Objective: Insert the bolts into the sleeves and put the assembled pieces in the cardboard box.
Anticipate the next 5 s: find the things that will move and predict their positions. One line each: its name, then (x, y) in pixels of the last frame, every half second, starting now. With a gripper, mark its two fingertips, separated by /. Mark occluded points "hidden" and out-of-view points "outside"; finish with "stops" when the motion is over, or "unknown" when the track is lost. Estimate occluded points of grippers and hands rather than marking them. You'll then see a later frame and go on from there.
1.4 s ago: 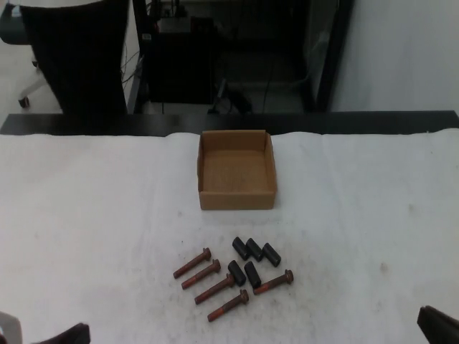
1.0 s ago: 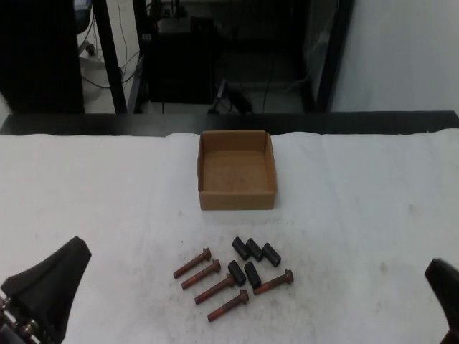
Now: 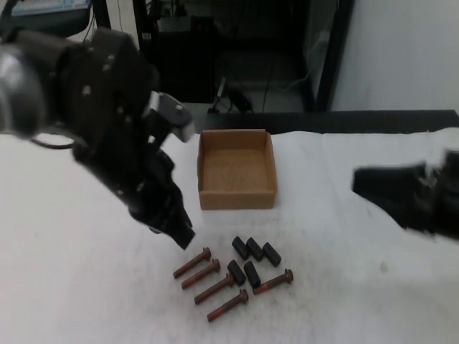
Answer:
rusty bolt: (193, 263) (193, 263) (193, 263) (193, 263) (193, 263) (193, 263) (194, 264) (135, 118) (88, 1) hidden (78, 3)
left gripper: (189, 242)/(179, 228) (193, 260)/(179, 243) (198, 278)/(179, 258) (202, 290)/(180, 267) (206, 291)/(186, 264) (205, 290)/(188, 261) (206, 277)/(196, 260) outside outside outside outside
right gripper: (353, 186)/(356, 172) (347, 164)/(349, 151) (341, 142)/(342, 130) (338, 128)/(339, 117) (338, 128)/(339, 117) (340, 128)/(341, 116) (337, 145)/(339, 134) (309, 210)/(305, 197) (283, 255)/(279, 242) (270, 235)/(278, 227) (269, 274)/(284, 269)

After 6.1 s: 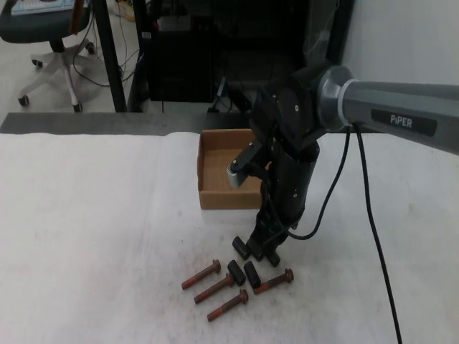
rusty bolt: (78, 3) (78, 3) (78, 3) (78, 3) (79, 4) (79, 5) (80, 4) hidden hidden (220, 117) (221, 119)
black sleeve: (272, 254) (272, 254) (270, 254) (268, 254) (265, 253) (262, 240) (261, 163) (268, 81) (247, 145) (229, 195) (229, 186)
black sleeve: (255, 249) (255, 249) (255, 249) (254, 249) (252, 248) (250, 247) (245, 245) stops
right gripper: (254, 253)/(271, 252) (251, 258)/(271, 263) (255, 272)/(273, 274) (253, 270)/(271, 272) (252, 267)/(270, 265) (252, 250)/(267, 245) (255, 170)/(263, 162) (265, 91)/(264, 71) (241, 158)/(245, 138) (222, 210)/(230, 190) (221, 200)/(229, 182)

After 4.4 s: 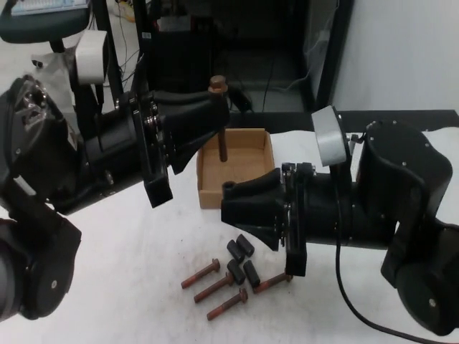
rusty bolt: (220, 117) (221, 118) (221, 120) (227, 125) (230, 125) (230, 134) (232, 152) (231, 176) (238, 186) (249, 154) (245, 126)
black sleeve: (229, 196) (229, 188) (228, 179) (228, 176) (228, 176) (230, 177) (231, 180) (231, 180) (238, 176) (248, 146) (244, 121)
left gripper: (227, 113)/(221, 99) (228, 114)/(222, 100) (229, 116)/(222, 101) (235, 120)/(228, 106) (238, 120)/(231, 106) (238, 128)/(232, 115) (240, 145)/(234, 133) (244, 161)/(235, 135) (219, 129)/(204, 92) (172, 54)/(154, 19) (165, 42)/(152, 16)
right gripper: (222, 211)/(230, 192) (221, 202)/(230, 183) (220, 193)/(229, 175) (220, 189)/(229, 171) (220, 189)/(229, 171) (221, 191)/(230, 172) (222, 193)/(231, 174) (222, 193)/(231, 174) (229, 188)/(238, 172) (240, 155)/(248, 142) (237, 124)/(243, 112)

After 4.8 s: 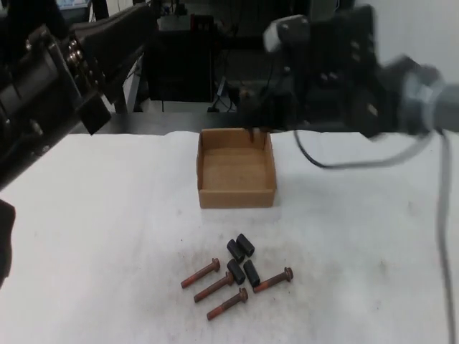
rusty bolt: (248, 115) (241, 142) (233, 169) (232, 175) (232, 175) (232, 175) (232, 175) hidden hidden hidden hidden
black sleeve: (247, 109) (239, 138) (232, 167) (230, 173) (230, 173) (230, 173) (230, 173) hidden hidden hidden hidden
left gripper: (162, 37)/(149, 11) (169, 48)/(156, 23) (175, 59)/(163, 35) (192, 126)/(175, 108) (211, 208)/(188, 196) (221, 255)/(194, 244) (207, 283)/(183, 264) (207, 295)/(186, 272) (212, 298)/(192, 273) (218, 301)/(199, 273) (217, 294)/(202, 271)
right gripper: (240, 117)/(247, 105) (233, 136)/(237, 123) (227, 155)/(227, 142) (277, 153)/(282, 146) (341, 147)/(352, 146) (376, 181)/(391, 185) (373, 228)/(387, 232) stops

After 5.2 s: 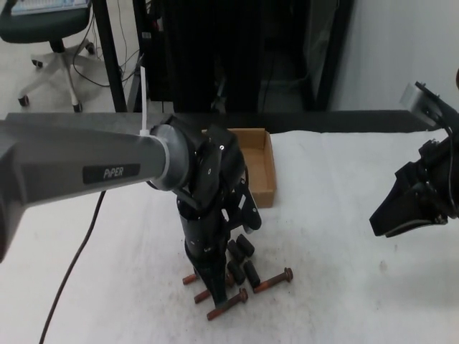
rusty bolt: (203, 272) (185, 212) (156, 172) (122, 160) (105, 147) (88, 134) (82, 133) (83, 140) (84, 145) (84, 145) (83, 141)
black sleeve: (245, 245) (245, 245) (245, 245) (245, 245) (245, 245) (245, 245) (245, 245) (245, 245) (245, 245) (244, 244) (244, 233)
left gripper: (216, 290)/(203, 269) (198, 221)/(186, 207) (168, 171)/(160, 159) (132, 152)/(127, 139) (116, 139)/(107, 126) (99, 126)/(87, 113) (93, 125)/(80, 111) (94, 131)/(82, 118) (95, 137)/(82, 123) (95, 137)/(82, 123) (94, 132)/(82, 119)
right gripper: (374, 229)/(388, 234) (360, 215)/(374, 219) (325, 192)/(338, 192) (278, 182)/(290, 178) (260, 213)/(274, 209) (242, 244)/(258, 239) (234, 258)/(252, 251) (234, 261)/(255, 249) (234, 263)/(256, 247) (233, 260)/(253, 247) (235, 246)/(251, 234)

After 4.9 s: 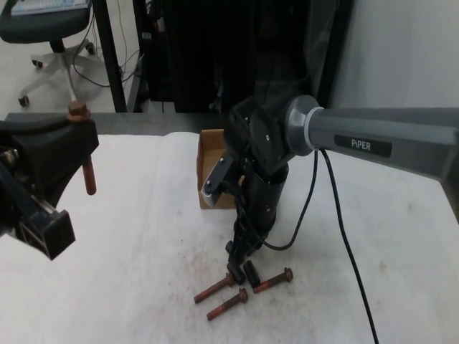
rusty bolt: (84, 145) (81, 123) (102, 58) (143, 41) (156, 45) (161, 62) (173, 99) (185, 113) (187, 118) stops
black sleeve: (244, 244) (242, 186) (245, 130) (227, 159) (210, 155) (191, 148) (189, 153) (189, 161) (189, 162) (189, 167) (194, 164)
left gripper: (95, 137)/(82, 123) (91, 114)/(78, 101) (105, 46)/(94, 37) (144, 26)/(134, 15) (159, 30)/(149, 16) (166, 55)/(154, 39) (179, 100)/(171, 81) (192, 113)/(183, 94) (193, 117)/(184, 98) stops
right gripper: (235, 258)/(251, 247) (237, 196)/(248, 184) (240, 139)/(247, 123) (222, 168)/(227, 151) (203, 168)/(211, 150) (182, 163)/(199, 144) (180, 169)/(197, 150) (179, 176)/(196, 157) (179, 177)/(196, 158) (180, 182)/(196, 164) (185, 179)/(201, 161)

